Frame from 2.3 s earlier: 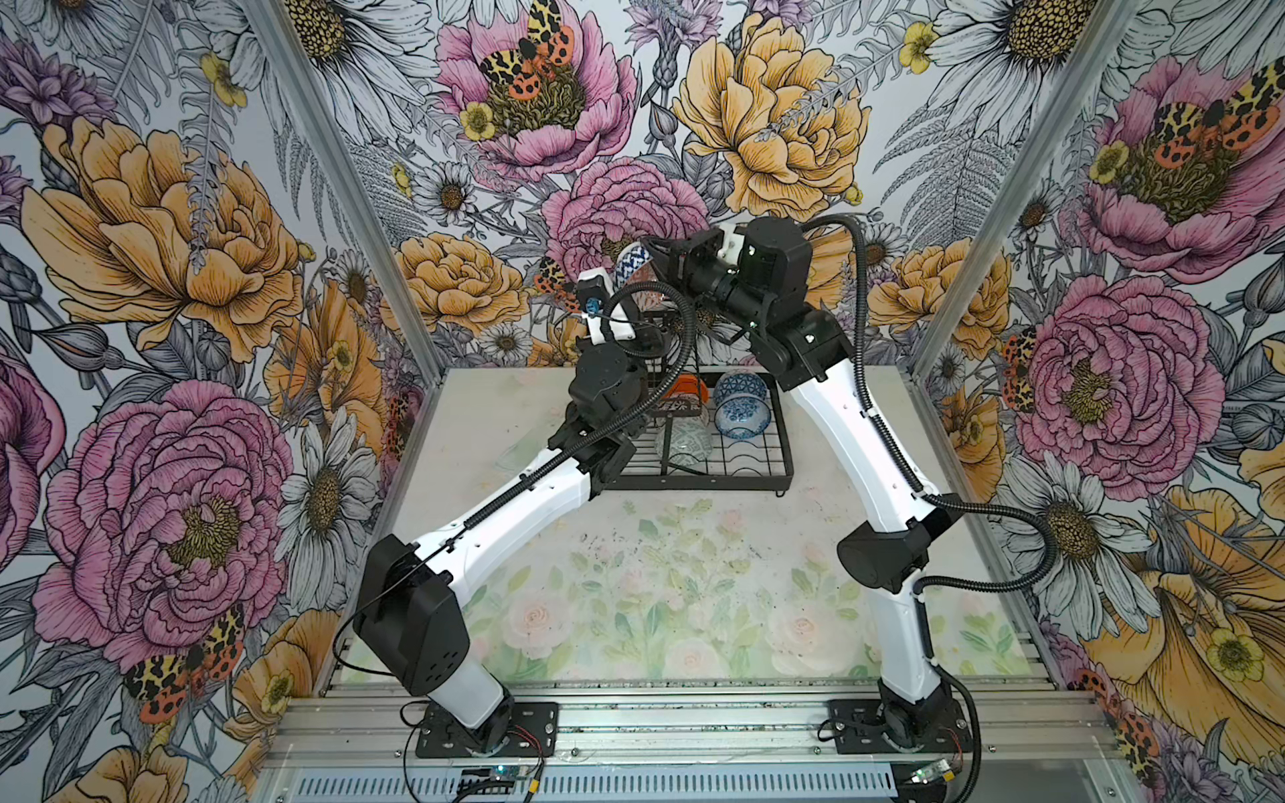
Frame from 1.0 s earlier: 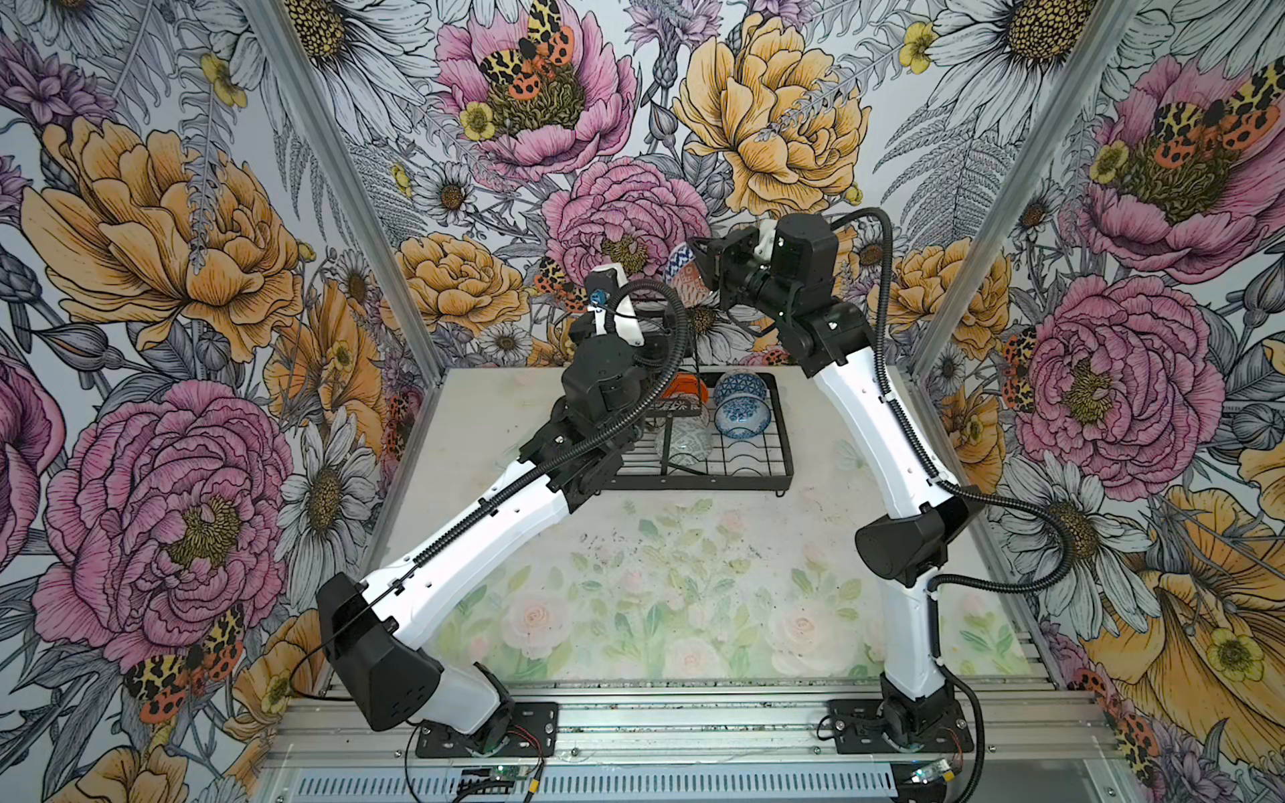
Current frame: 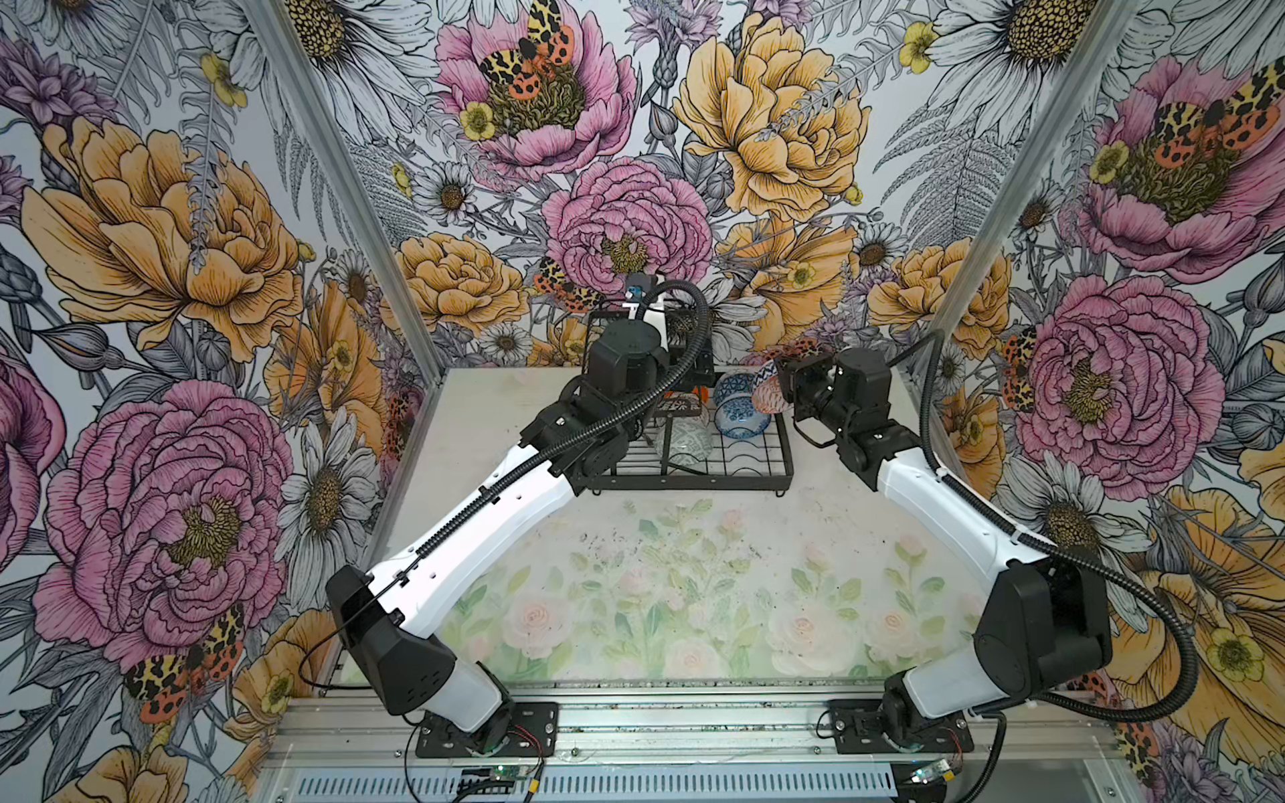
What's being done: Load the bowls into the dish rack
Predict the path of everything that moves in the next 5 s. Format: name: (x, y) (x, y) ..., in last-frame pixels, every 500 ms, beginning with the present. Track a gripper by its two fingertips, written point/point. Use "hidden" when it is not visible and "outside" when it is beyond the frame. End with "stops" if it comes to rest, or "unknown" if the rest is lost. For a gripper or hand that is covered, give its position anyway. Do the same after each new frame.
red and blue patterned bowl: (769, 393) (767, 409) (758, 409) (747, 406) (739, 418) (739, 436) (737, 446) stops
left gripper: (642, 341)/(691, 349) (673, 388)/(714, 399) (685, 428)/(722, 441) (693, 466)/(727, 480) (695, 476)/(729, 490) (697, 484)/(731, 498) stops
right gripper: (775, 369)/(781, 381) (775, 383)/(781, 395) (766, 386)/(771, 398) (755, 387)/(759, 399) (749, 406)/(753, 416) (749, 418)/(753, 428) (745, 424)/(749, 434) stops

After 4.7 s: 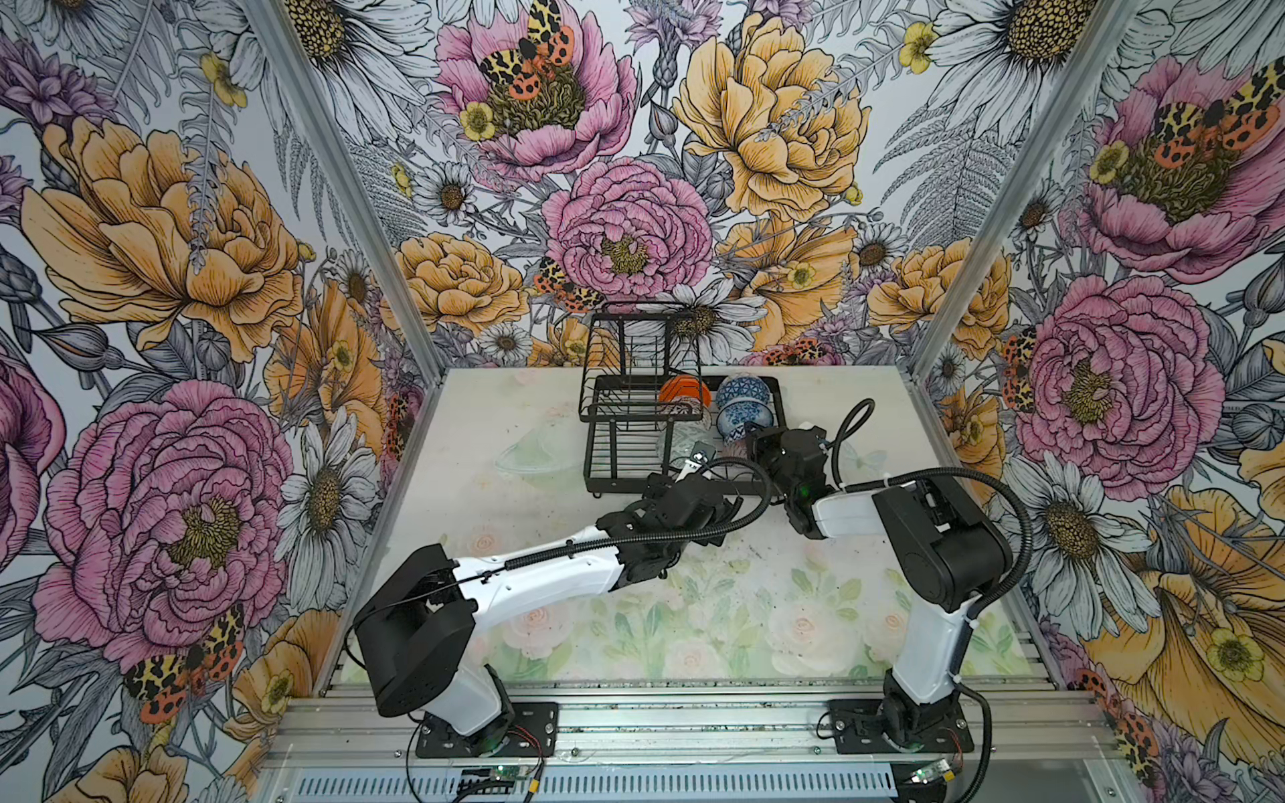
right gripper: (745, 428)/(749, 438) (743, 428)/(747, 438) (745, 430)/(749, 440) (747, 434)/(751, 444) (750, 438)/(754, 448) (751, 440)/(755, 450) (751, 440)/(755, 450) (751, 440)/(755, 450) (750, 441)/(756, 451) (755, 436)/(757, 459) (759, 432)/(757, 465)

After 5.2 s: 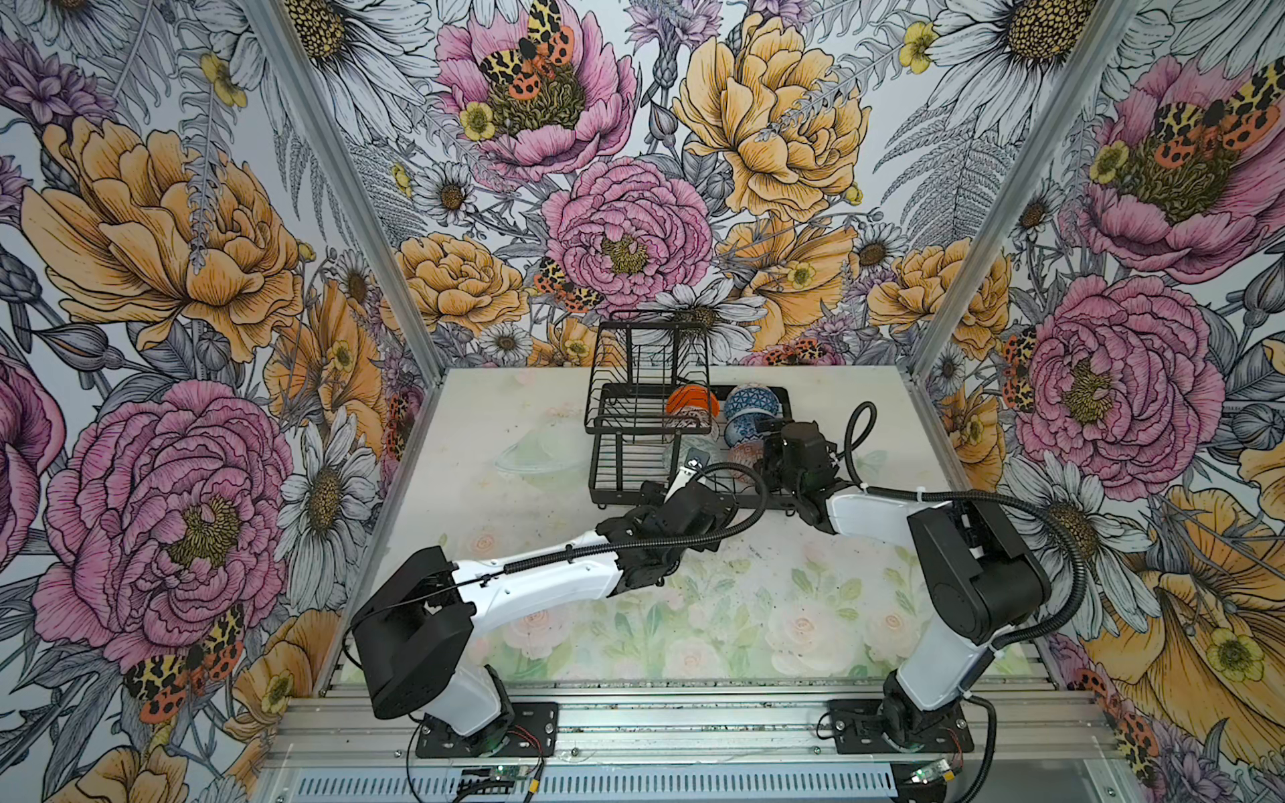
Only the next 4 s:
left gripper: (701, 496)/(737, 508) (701, 496)/(737, 508) (689, 500)/(727, 512) (593, 493)/(642, 501) (517, 485)/(568, 493) (490, 480)/(538, 485) (465, 476)/(511, 478) (484, 475)/(530, 475) (487, 470)/(532, 470)
right gripper: (759, 432)/(757, 466) (763, 432)/(761, 468) (767, 430)/(765, 472) (801, 414)/(802, 463) (841, 424)/(842, 467) (860, 444)/(856, 476) (877, 464)/(868, 484) (866, 462)/(852, 494) (846, 464)/(835, 497)

